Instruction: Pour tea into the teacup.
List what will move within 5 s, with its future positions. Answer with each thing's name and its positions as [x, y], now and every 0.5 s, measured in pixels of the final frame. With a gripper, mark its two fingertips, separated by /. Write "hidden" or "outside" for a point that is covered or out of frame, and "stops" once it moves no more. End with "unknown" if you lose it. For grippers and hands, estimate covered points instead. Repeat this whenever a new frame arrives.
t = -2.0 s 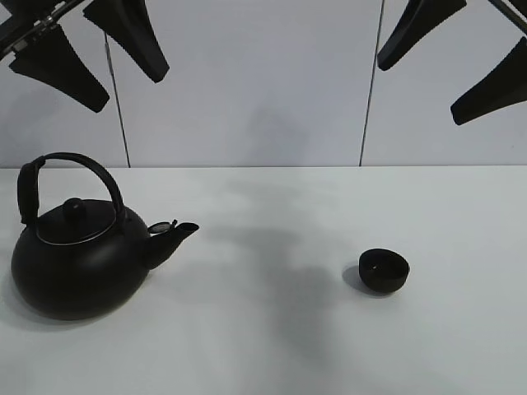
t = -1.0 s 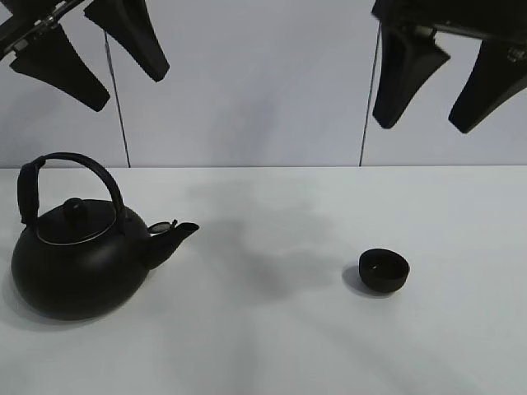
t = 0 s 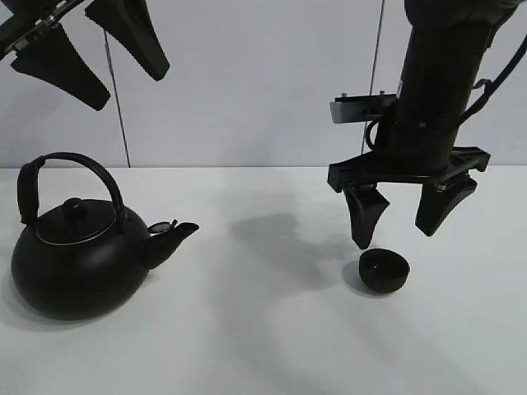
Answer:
small black teacup: [384, 271] [384, 271] [384, 271] [353, 245] [317, 232] [264, 255] [263, 261] [262, 267] [260, 273] stops
right gripper: [362, 248]/[427, 235] [352, 268]/[415, 256] [362, 286]/[408, 277] [328, 261]/[376, 254] [289, 247]/[340, 242] [238, 269]/[289, 266] [236, 264]/[293, 262] [234, 259]/[296, 257] [232, 253]/[300, 253] [353, 188]/[429, 191] [452, 148]/[510, 160]

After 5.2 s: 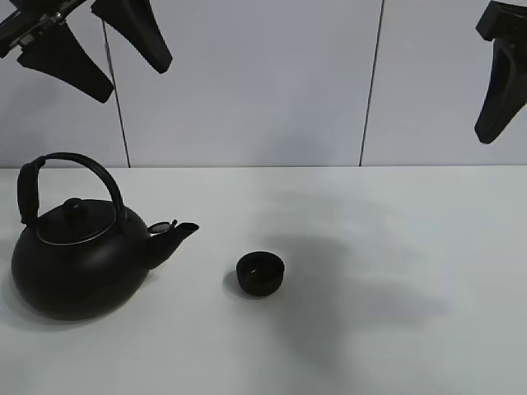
left gripper: [107, 96]/[166, 67] [108, 94]/[166, 66] [112, 82]/[169, 55] [93, 52]/[113, 33] [66, 67]/[57, 55] [51, 125]/[44, 116] [67, 170]/[54, 163] [61, 174]/[51, 168] [61, 183]/[51, 177] [63, 197]/[52, 190] [67, 193]/[55, 186]
right gripper: [484, 141]/[525, 156] [452, 120]/[520, 149] [435, 108]/[514, 144] [433, 107]/[511, 142] [434, 109]/[511, 143] [436, 111]/[513, 143] [438, 113]/[515, 144] [440, 115]/[516, 146] [438, 113]/[514, 145] [435, 111]/[512, 143] [434, 109]/[510, 142]

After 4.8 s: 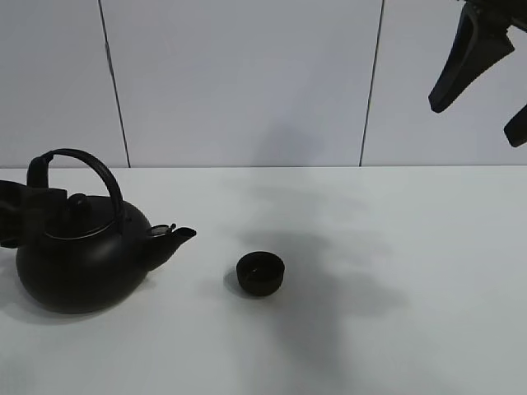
black teapot: [90, 244] [90, 244] [90, 244] [90, 226] [90, 208] [99, 196] [127, 206] [137, 202] [153, 197] [163, 220] [166, 227]
left gripper: [65, 206]/[53, 197] [71, 174]/[57, 168] [78, 177]/[63, 170] [69, 158]/[56, 152] [60, 140]/[48, 135] [61, 128]/[51, 123] [99, 144]/[85, 134] [128, 141]/[106, 128] [148, 134]/[123, 121] [163, 163]/[140, 147] [167, 176]/[144, 155]

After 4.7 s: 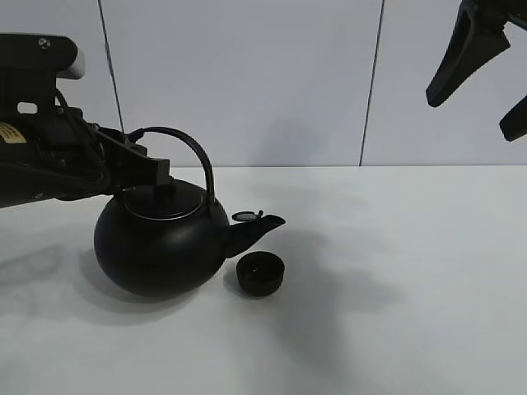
black teapot: [167, 228] [165, 226] [163, 223] [160, 221] [157, 220] [153, 219] [154, 220] [155, 221] [148, 221] [149, 220] [156, 215]
left gripper: [168, 174]/[146, 156] [166, 178]/[144, 154] [164, 182]/[141, 152] [162, 184]/[138, 151] [159, 183]/[135, 149] [156, 185]/[133, 149] [156, 189]/[135, 149] [155, 193]/[137, 150] [149, 198]/[133, 150] [147, 197]/[132, 150] [147, 185]/[127, 149]

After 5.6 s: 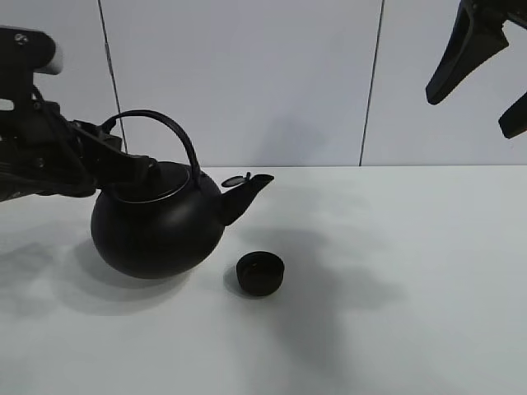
black teapot: [163, 209] [114, 239] [110, 242] [114, 247] [115, 259] stops
left gripper: [147, 170]/[121, 147] [93, 201]/[66, 174] [89, 203]/[62, 177] [93, 210]/[66, 182] [96, 225]/[71, 194] [82, 241]/[71, 208] [68, 243]/[72, 207] [89, 139]/[112, 115] [110, 36]/[152, 22] [156, 125]/[228, 97] [155, 142]/[232, 110]
right gripper: [431, 102]/[505, 133] [430, 100]/[504, 133] [430, 100]/[504, 132] [430, 100]/[504, 132] [430, 100]/[504, 132] [430, 100]/[504, 132] [430, 101]/[504, 133] [430, 103]/[504, 134] [430, 105]/[503, 136] [434, 114]/[508, 145] [430, 114]/[504, 146]

